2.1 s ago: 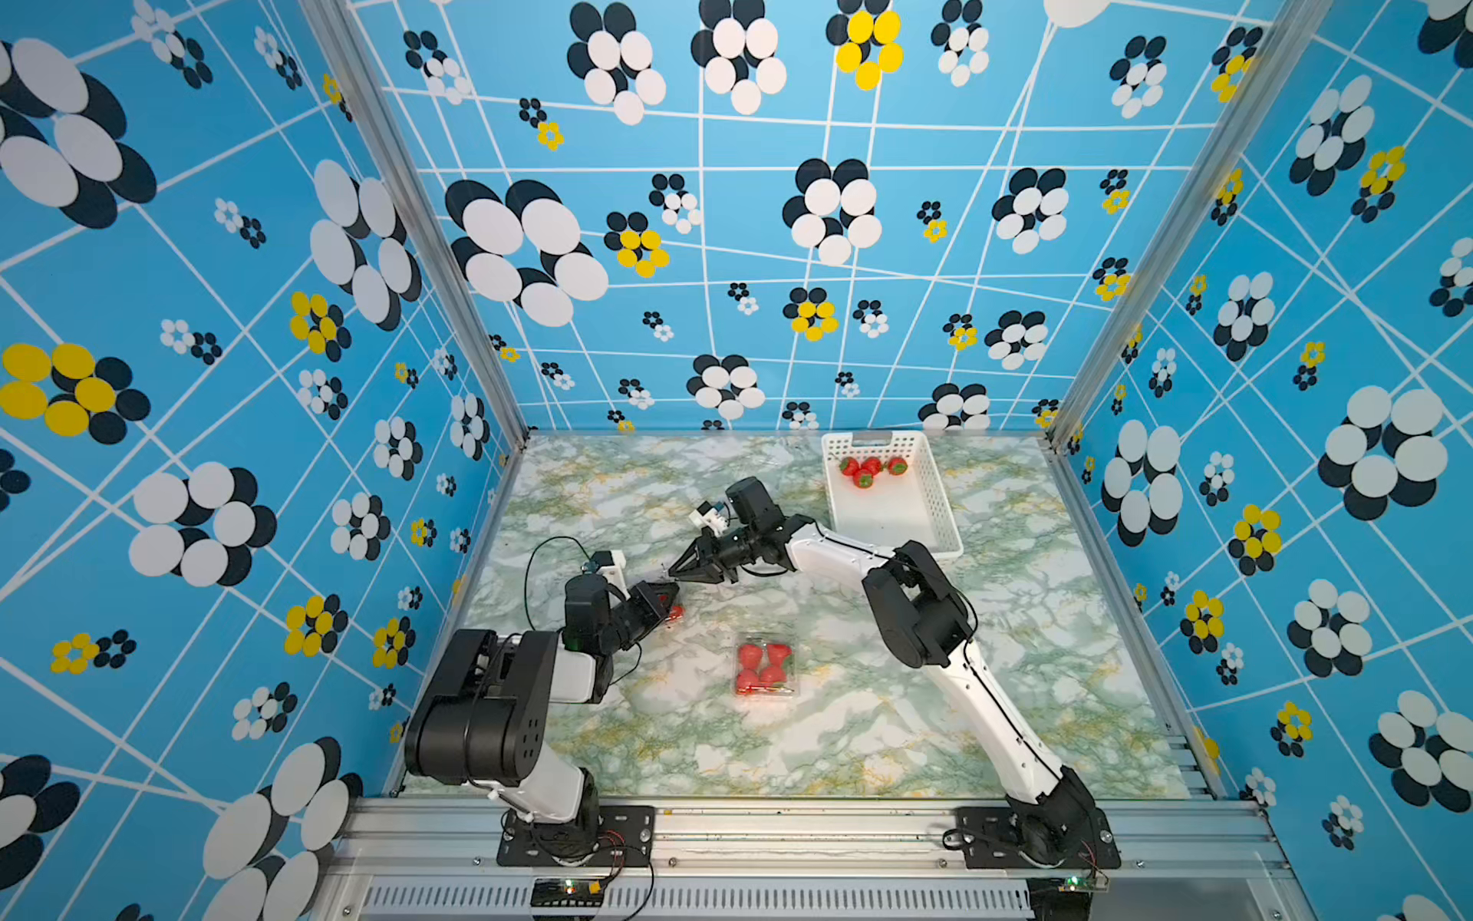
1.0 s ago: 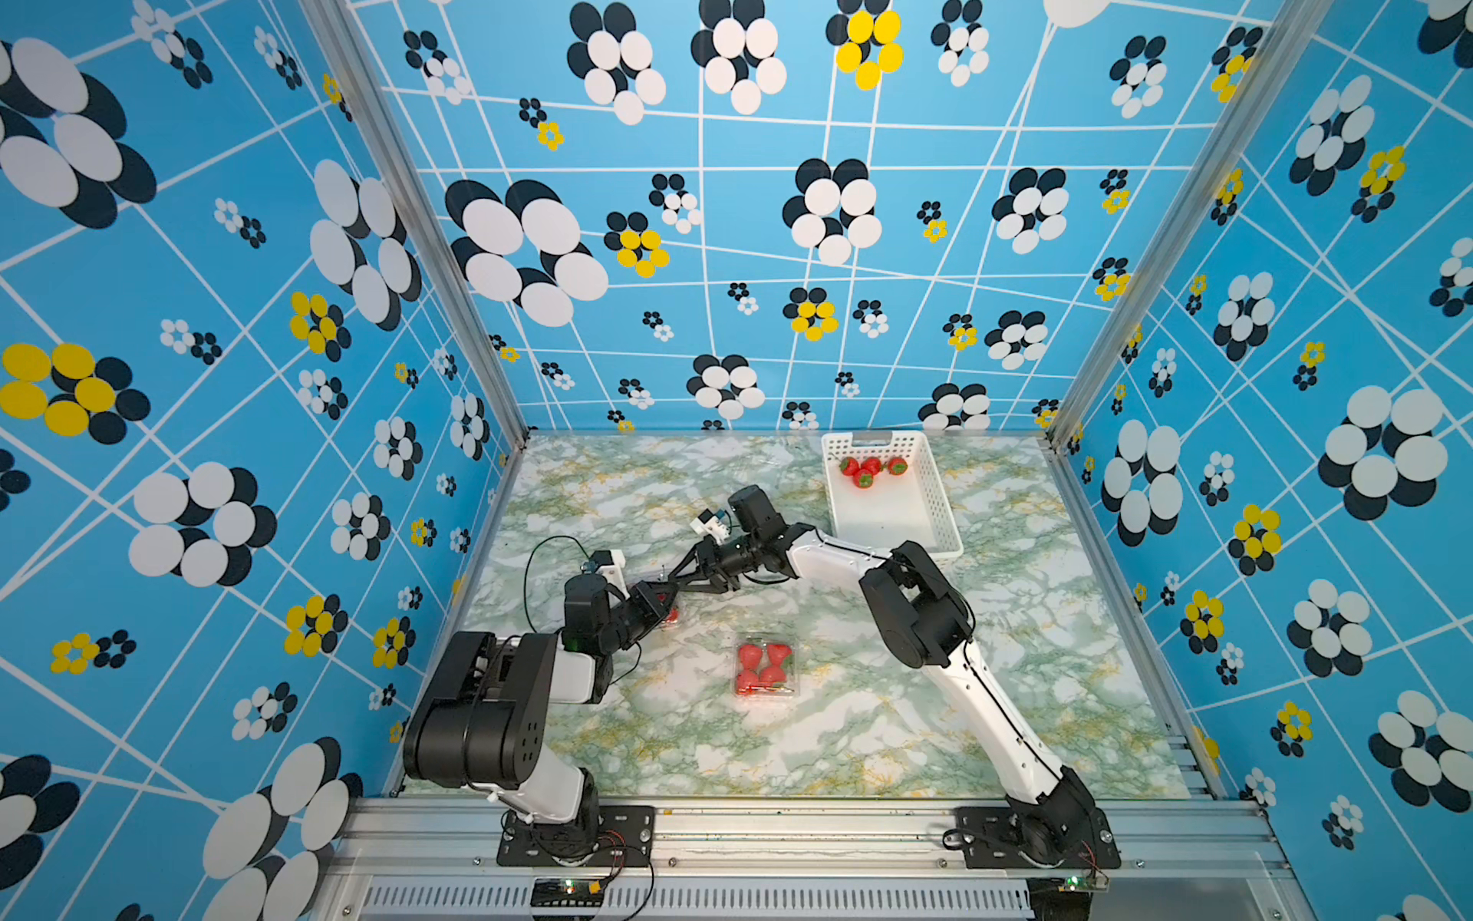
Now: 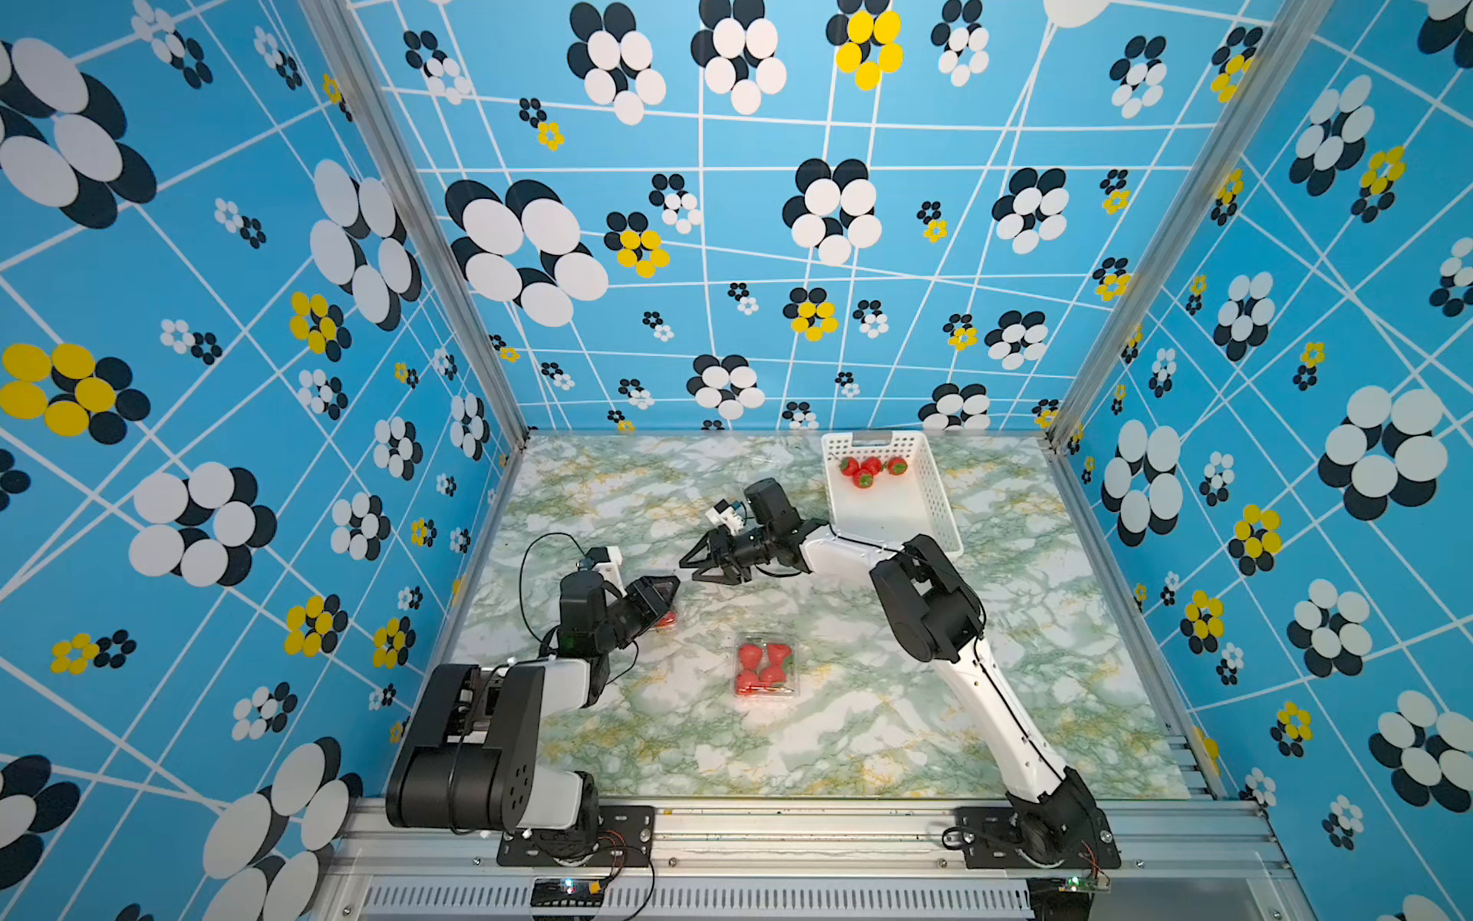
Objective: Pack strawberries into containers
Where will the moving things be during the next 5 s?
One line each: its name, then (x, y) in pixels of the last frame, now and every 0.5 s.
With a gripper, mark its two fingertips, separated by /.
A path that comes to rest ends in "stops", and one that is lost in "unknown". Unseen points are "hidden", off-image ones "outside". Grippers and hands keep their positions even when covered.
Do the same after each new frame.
right gripper: (679, 564)/(693, 578) (674, 562)/(688, 578) (674, 562)/(688, 578) (671, 560)/(684, 574) (668, 559)/(679, 570) (665, 557)/(674, 566) (662, 560)/(672, 569) (656, 562)/(667, 572) stops

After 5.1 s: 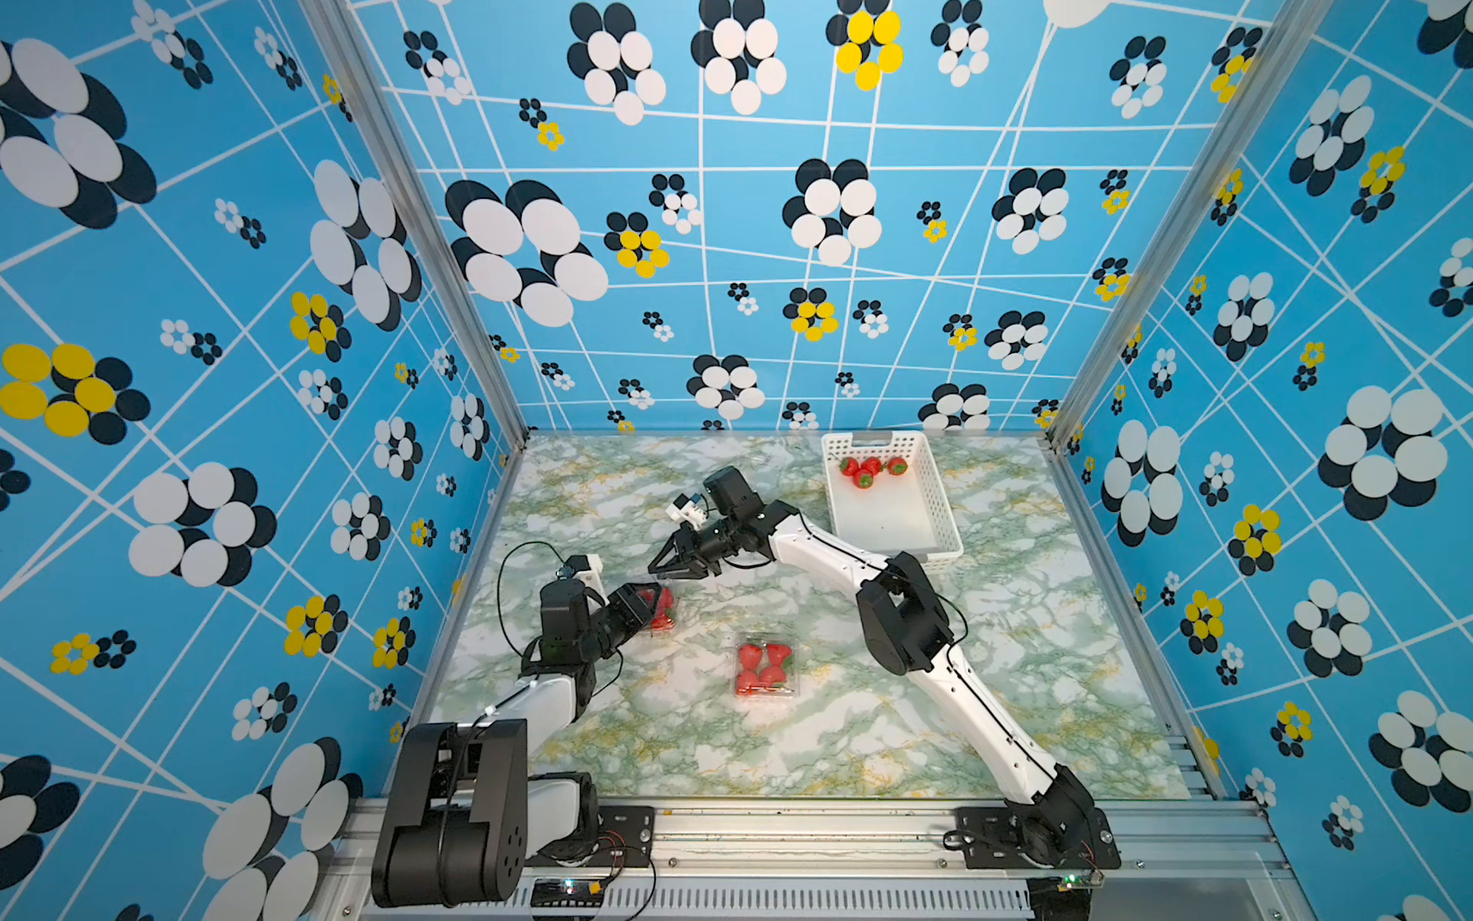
right gripper: (647, 569)/(658, 578) (651, 571)/(660, 580) (663, 566)/(679, 576) (693, 562)/(707, 576) (672, 573)/(686, 587) (670, 578)/(684, 594) (667, 581)/(681, 597) stops

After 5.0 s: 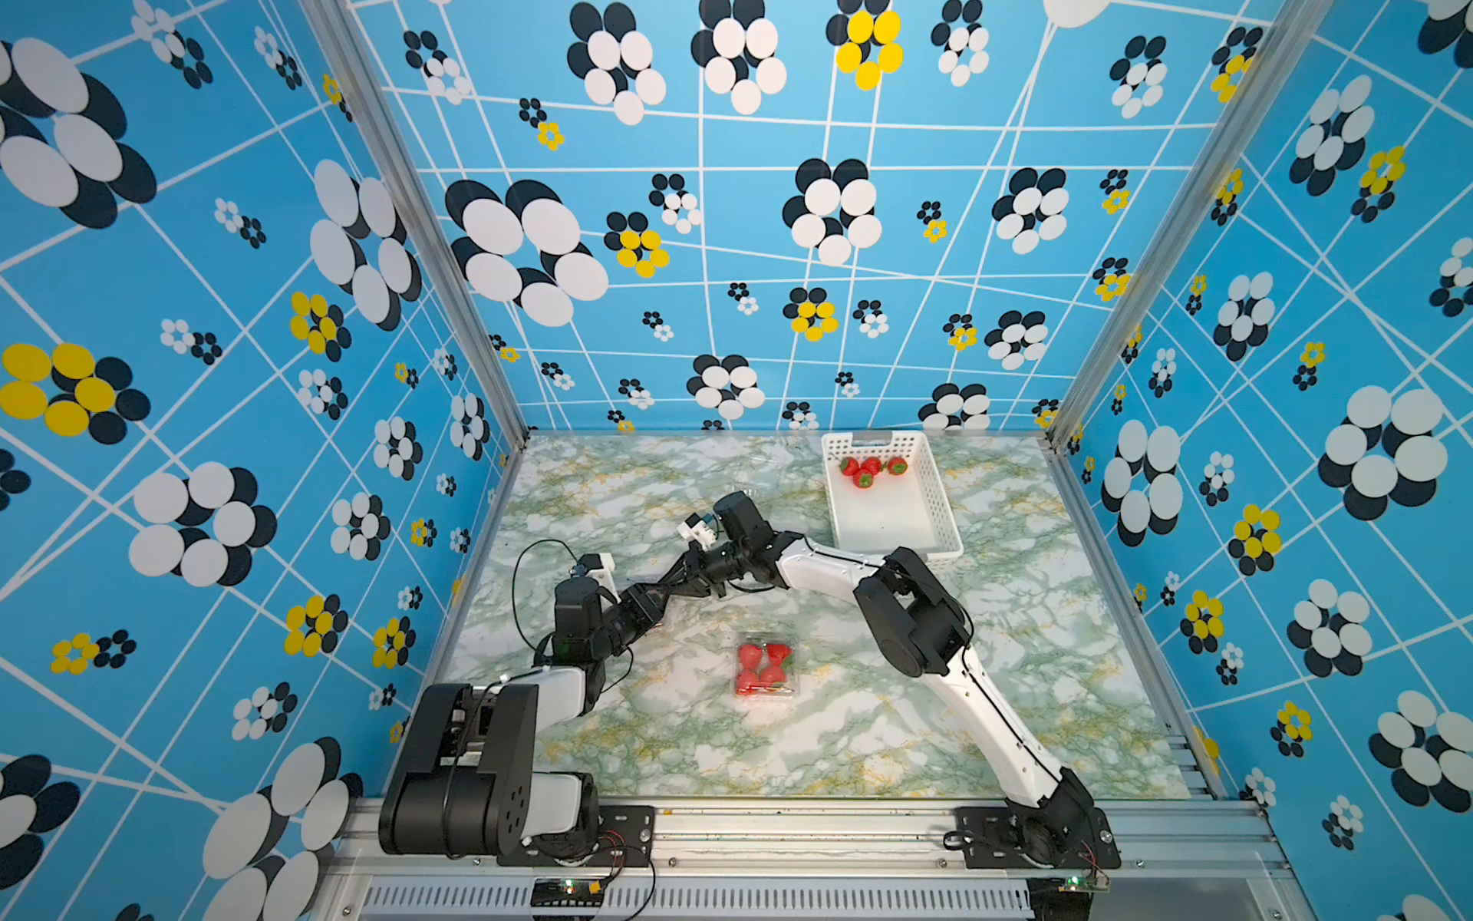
right gripper: (656, 583)/(670, 594) (652, 583)/(666, 596) (649, 582)/(663, 596) (646, 574)/(660, 590) (637, 563)/(651, 577) (631, 560)/(644, 576) (631, 571)/(651, 583) (632, 574)/(649, 584) (635, 577)/(644, 583) (639, 576)/(651, 585) (653, 576)/(669, 589)

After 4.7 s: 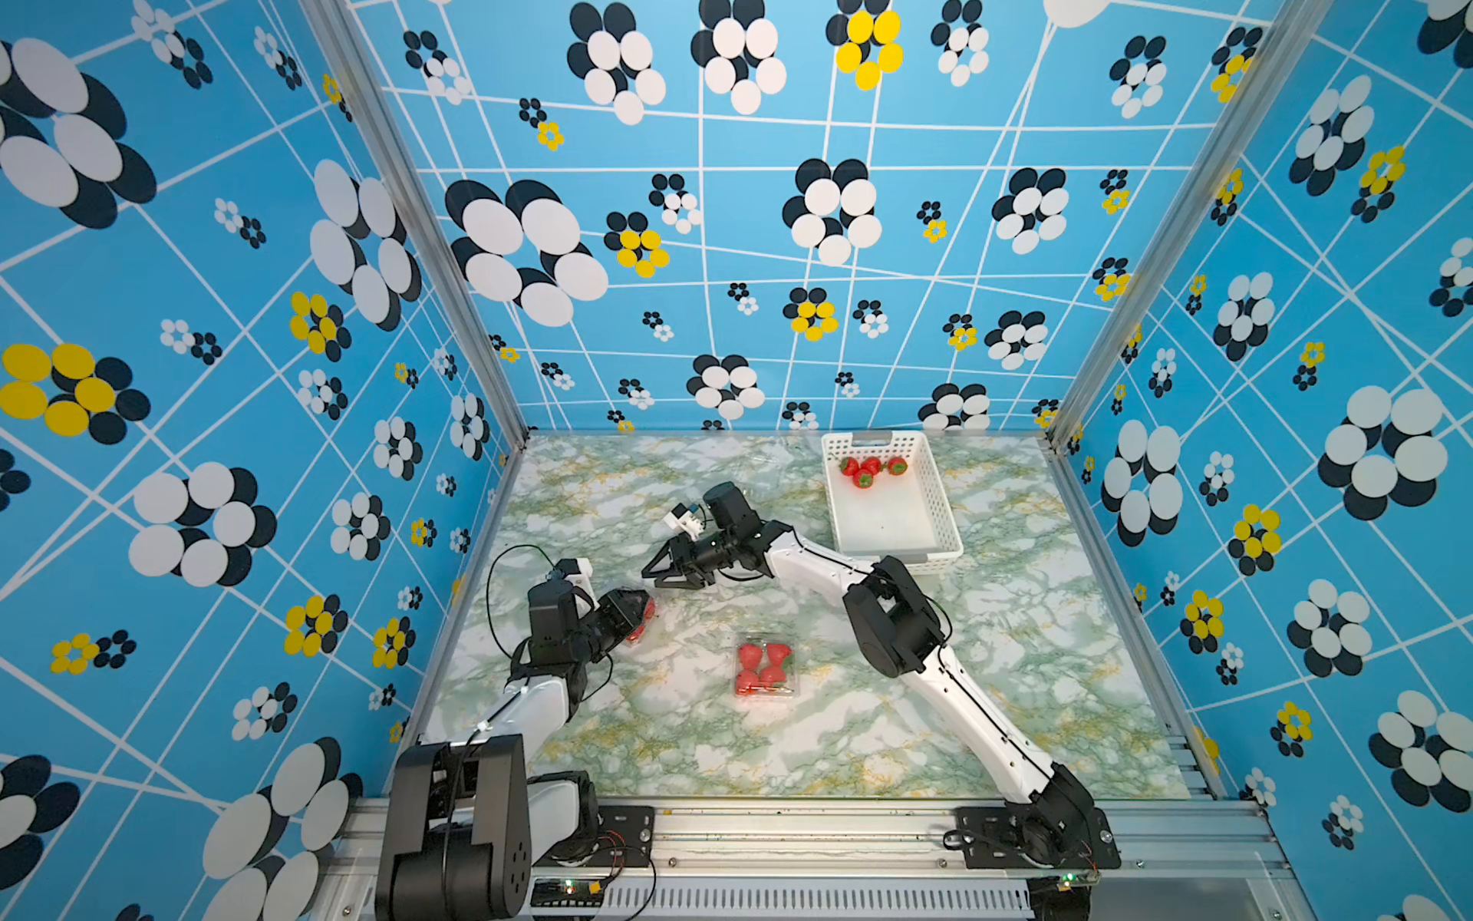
left gripper: (647, 592)/(638, 622) (644, 592)/(633, 622) (643, 581)/(632, 612) (639, 554)/(629, 590) (660, 541)/(651, 573) (701, 504)/(696, 527) (734, 479)/(732, 493) (732, 484)/(727, 497) (730, 484)/(725, 497) (720, 487)/(715, 501) (712, 488)/(707, 502)
right gripper: (642, 573)/(658, 585) (660, 578)/(677, 592) (675, 569)/(689, 584) (696, 550)/(710, 560) (748, 508)/(762, 515) (807, 490)/(818, 499) (854, 477)/(863, 486) (852, 477)/(861, 484) (852, 477)/(861, 484) (817, 455)/(826, 465) (780, 464)/(791, 475)

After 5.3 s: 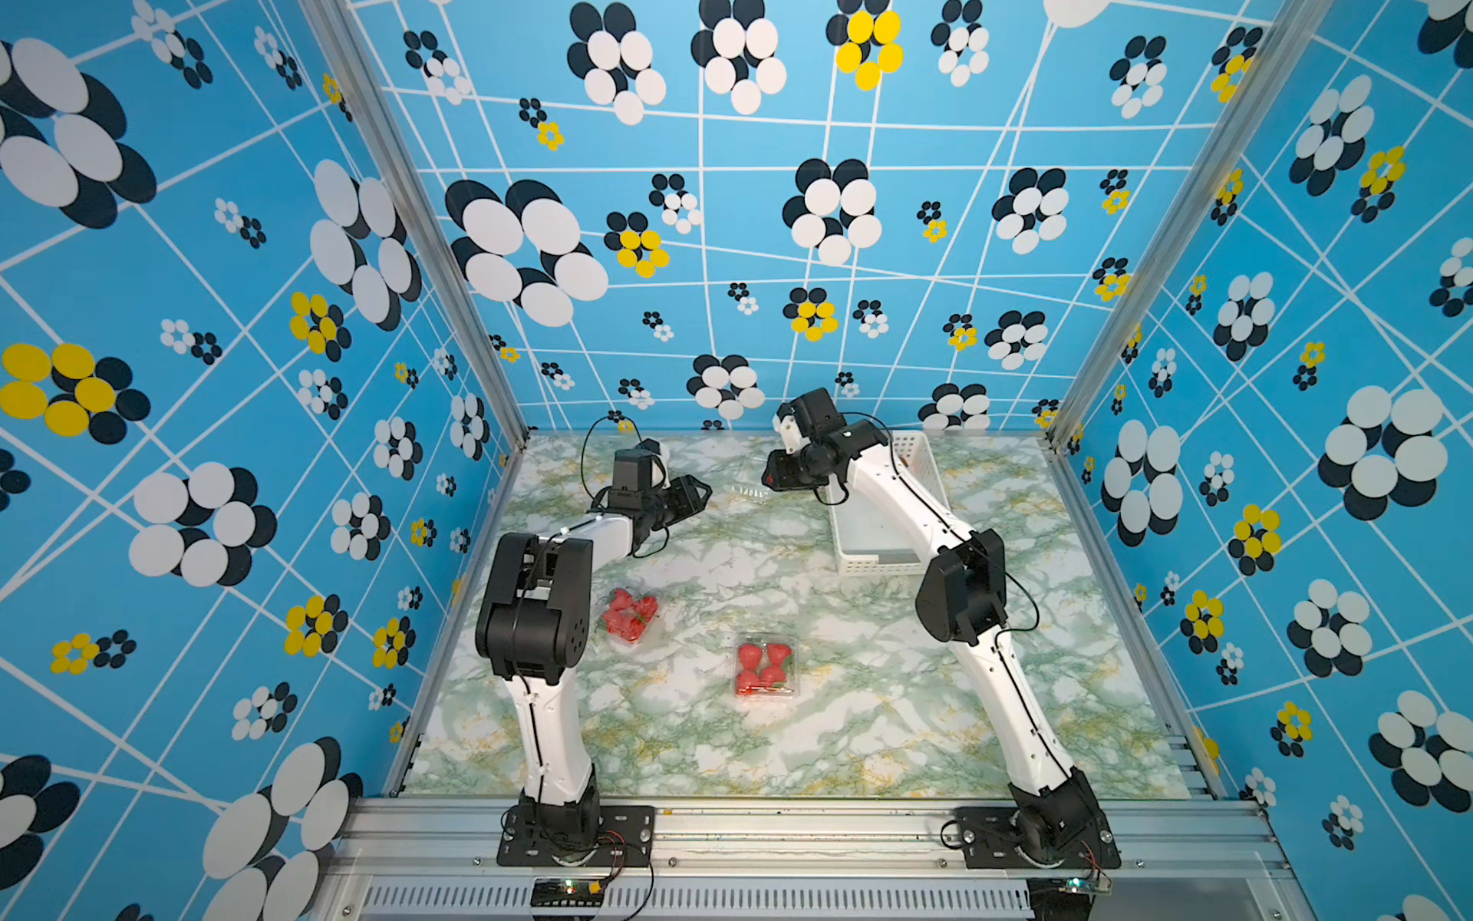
right gripper: (759, 479)/(771, 490) (757, 481)/(769, 493) (751, 493)/(762, 502) (774, 476)/(784, 488) (797, 459)/(806, 473) (859, 460)/(868, 472) (872, 465)/(881, 476) (877, 457)/(888, 467) (873, 455)/(885, 464) (872, 464)/(884, 474) (872, 468)/(884, 477)

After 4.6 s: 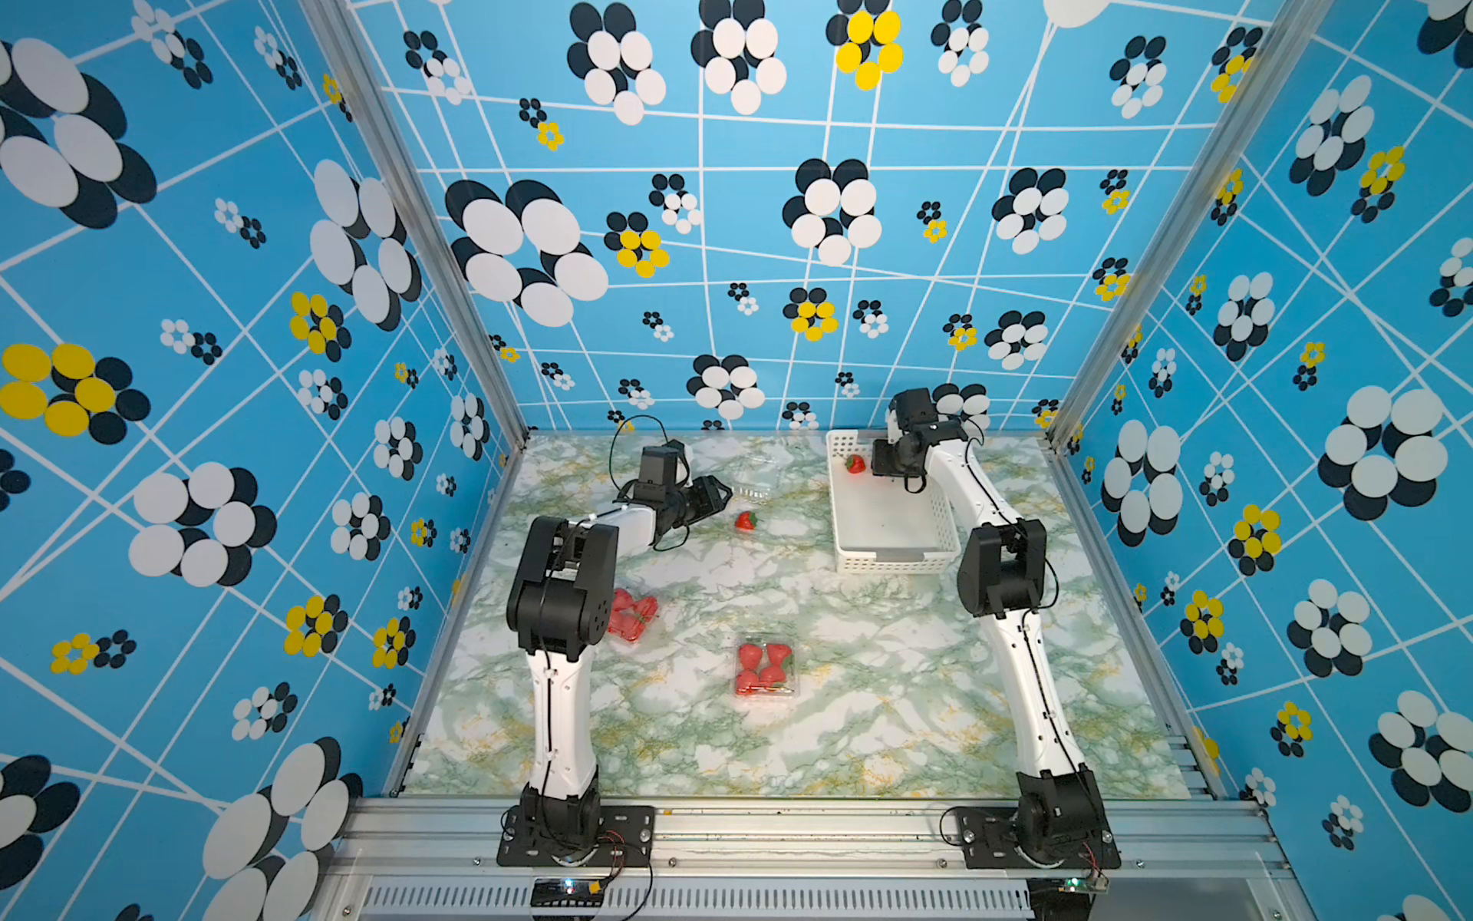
open clear clamshell: (750, 507) (750, 507) (752, 507) (753, 511) (765, 527) (778, 543) stops
strawberry: (743, 520) (743, 520) (745, 520) (746, 525) (761, 541) (778, 557) stops
left gripper: (732, 488)/(725, 502) (738, 501)/(734, 513) (734, 511)/(730, 520) (736, 522)/(732, 531) (744, 540)/(739, 550) (753, 560)/(746, 569) (755, 543)/(748, 555) (764, 522)/(757, 536) (803, 481)/(796, 497) (824, 488)/(817, 504) (840, 497)/(833, 511)
right gripper: (872, 465)/(884, 474) (872, 469)/(884, 479) (872, 472)/(884, 481) (866, 487)/(877, 496) (819, 503)/(832, 513) (769, 518)/(785, 530) (763, 533)/(777, 547) (781, 509)/(794, 523) (856, 437)/(868, 449) (845, 465)/(858, 477) (842, 460)/(856, 472)

